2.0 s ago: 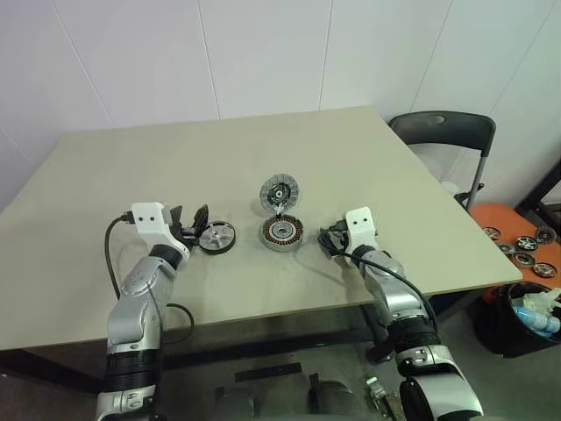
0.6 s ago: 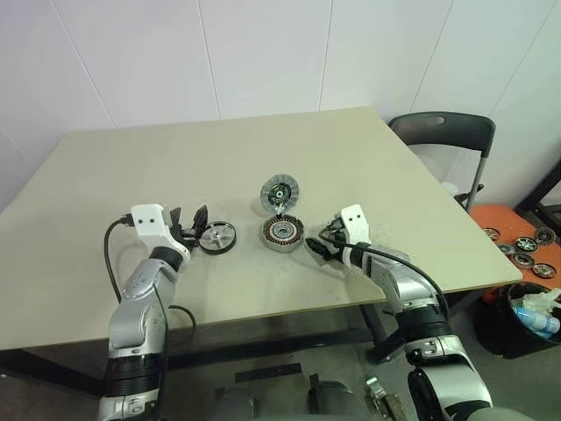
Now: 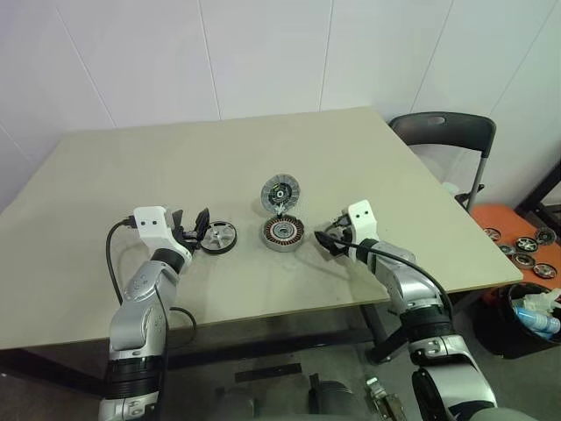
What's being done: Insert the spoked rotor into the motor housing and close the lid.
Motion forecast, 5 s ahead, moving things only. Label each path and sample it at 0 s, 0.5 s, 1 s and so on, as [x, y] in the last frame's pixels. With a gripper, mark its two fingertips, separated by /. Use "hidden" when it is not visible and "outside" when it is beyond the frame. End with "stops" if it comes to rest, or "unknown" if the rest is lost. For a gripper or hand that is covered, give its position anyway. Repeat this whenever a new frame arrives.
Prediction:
right gripper: [314, 232]/[334, 220] [315, 239]/[334, 226] [315, 239]/[329, 230] [317, 239]/[323, 234] [315, 239]/[321, 235] [306, 237]/[311, 232] [308, 230]/[313, 225] [284, 217]/[290, 213] [278, 223]/[283, 219] [274, 228]/[280, 223] [267, 231]/[273, 225]

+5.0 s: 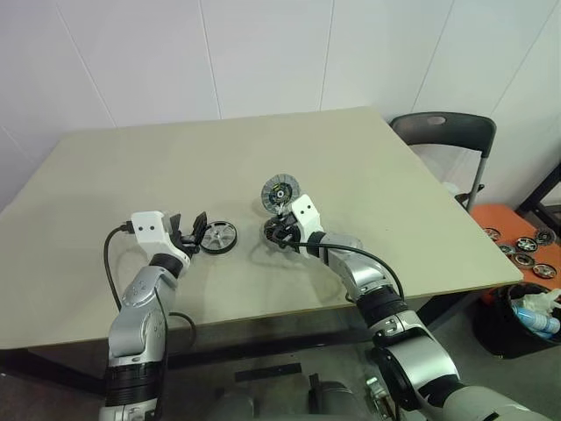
right gripper: [267, 231]/[273, 225] [269, 229]/[275, 224] [270, 228]/[275, 223] [271, 227]/[277, 223] [276, 211]/[282, 208] [277, 193]/[283, 191] [269, 209]/[275, 206] [260, 225]/[266, 221] [266, 235]/[271, 230] stops

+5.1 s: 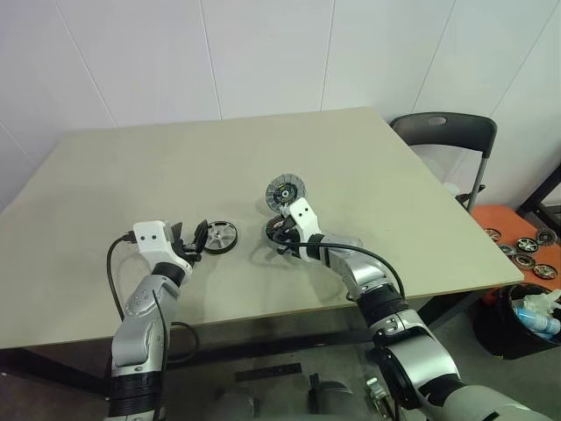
round grey motor lid: [286, 193] [286, 191] [273, 190] [278, 196] stops
right gripper: [267, 234]/[273, 229] [266, 232]/[272, 226] [258, 235]/[263, 231] [265, 240]/[270, 235] [265, 239]/[270, 233] [267, 236]/[272, 231] [274, 225]/[279, 221] [271, 221]/[276, 218] [257, 230]/[263, 226] [263, 230]/[268, 226] [266, 232]/[271, 227]

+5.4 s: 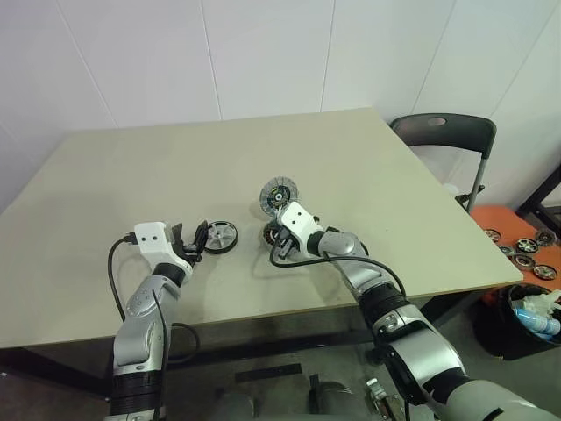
right gripper: [268, 233]/[273, 228] [277, 226]/[282, 222] [275, 229]/[281, 224] [274, 232]/[280, 227] [257, 206]/[263, 203] [267, 230]/[273, 225] [268, 234]/[273, 229] [269, 232]/[274, 227] [269, 230]/[274, 225] [268, 230]/[273, 225] [267, 226]/[272, 221]

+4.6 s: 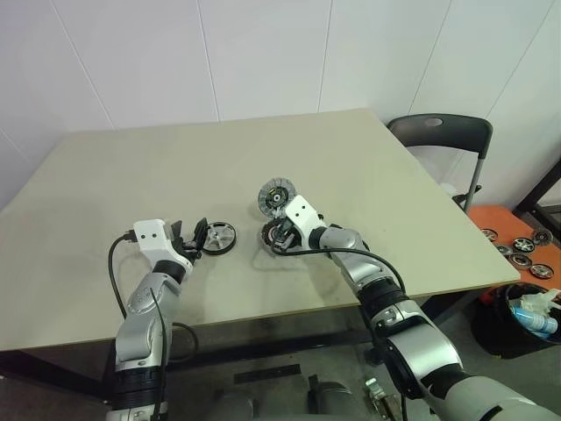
left gripper: [181, 220]/[205, 217] [182, 219]/[207, 217] [203, 236]/[223, 242] [222, 251]/[237, 265] [222, 249]/[237, 261] [222, 246]/[237, 260] [222, 246]/[236, 260] [217, 246]/[232, 260] stops
right gripper: [267, 231]/[273, 225] [266, 225]/[272, 220] [268, 227]/[273, 223] [268, 232]/[274, 226] [267, 228]/[272, 223] [261, 214]/[267, 211] [274, 232]/[279, 227] [273, 232]/[279, 227] [275, 210]/[280, 205] [275, 220]/[280, 215] [274, 231]/[279, 226]

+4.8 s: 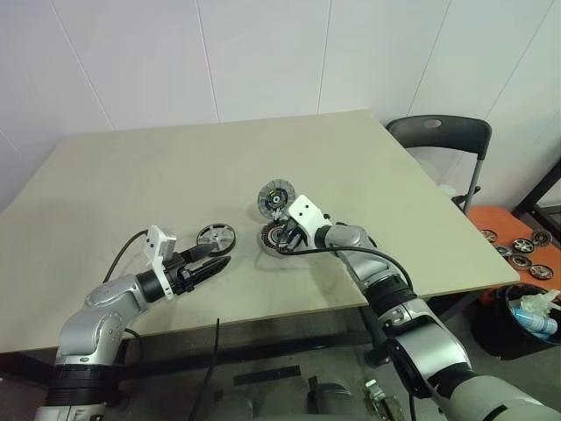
right gripper: [276, 234]/[281, 228] [271, 227]/[276, 222] [271, 230]/[277, 225] [270, 226]/[275, 221] [271, 225]/[276, 221] [269, 229]/[274, 225] [262, 235]/[268, 229] [265, 234]/[270, 229] [260, 211]/[264, 208] [249, 201]/[255, 199] [241, 214]/[246, 211]

